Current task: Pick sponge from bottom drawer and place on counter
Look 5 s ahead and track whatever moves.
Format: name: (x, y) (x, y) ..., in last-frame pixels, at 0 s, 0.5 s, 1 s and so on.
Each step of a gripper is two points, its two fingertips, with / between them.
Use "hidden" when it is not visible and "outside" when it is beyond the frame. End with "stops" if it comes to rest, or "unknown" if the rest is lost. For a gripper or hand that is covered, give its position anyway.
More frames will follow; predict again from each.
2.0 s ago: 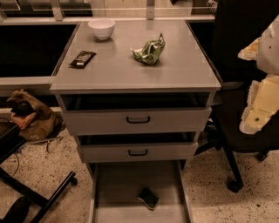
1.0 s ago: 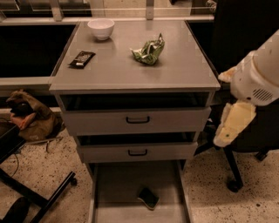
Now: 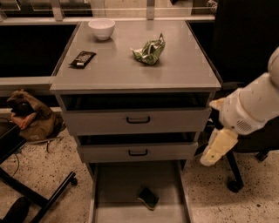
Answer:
robot gripper: (204, 162)/(210, 104) (186, 178)/(195, 127) (180, 184)/(190, 134) (167, 195)/(181, 148) (154, 210)/(169, 168) (153, 210)/(169, 170) (151, 213)/(167, 175) (147, 216)/(165, 181) (146, 216)/(164, 182) (143, 220)/(163, 188) (143, 221)/(162, 190)

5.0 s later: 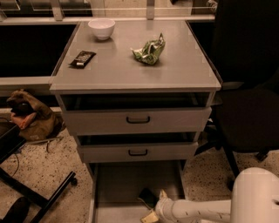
green and yellow sponge: (149, 199) (149, 199) (149, 199) (149, 199) (149, 199) (149, 199) (149, 199) (149, 199) (149, 197) (148, 196) (146, 193)
robot gripper: (143, 221)/(162, 190) (139, 219)/(157, 188) (135, 219)/(153, 189) (136, 216)/(154, 187) (137, 214)/(155, 186) (138, 213)/(156, 186) (137, 213)/(156, 187) (140, 208)/(155, 189) (143, 202)/(154, 190) (143, 201)/(152, 189) (141, 199)/(151, 187)

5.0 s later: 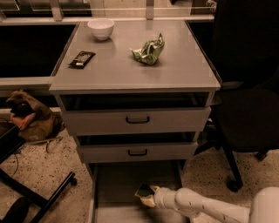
green and yellow sponge: (146, 193) (148, 192) (147, 189) (144, 181) (142, 174) (140, 167) (138, 161) (134, 147) (129, 138) (129, 123) (128, 108)
robot gripper: (141, 199)/(151, 187) (142, 198)/(152, 186) (142, 195)/(152, 182) (139, 188)/(150, 175) (137, 181)/(147, 167) (135, 175)/(145, 160) (133, 170)/(143, 153) (128, 158)/(138, 138) (123, 149)/(133, 127) (122, 135)/(133, 111) (122, 121)/(133, 95)

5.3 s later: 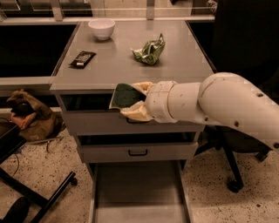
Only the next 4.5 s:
green and yellow sponge: (127, 98) (129, 85) (133, 68) (143, 57) (156, 64) (159, 65) (160, 66) (159, 67) (159, 68) (158, 69)
robot gripper: (121, 111)/(133, 85) (122, 98)/(133, 72) (128, 80)/(138, 55) (138, 67)/(148, 46) (152, 73)/(163, 54) (154, 73)/(166, 56) (155, 74)/(167, 57) (155, 76)/(172, 52) (155, 79)/(178, 48) (154, 81)/(181, 45)

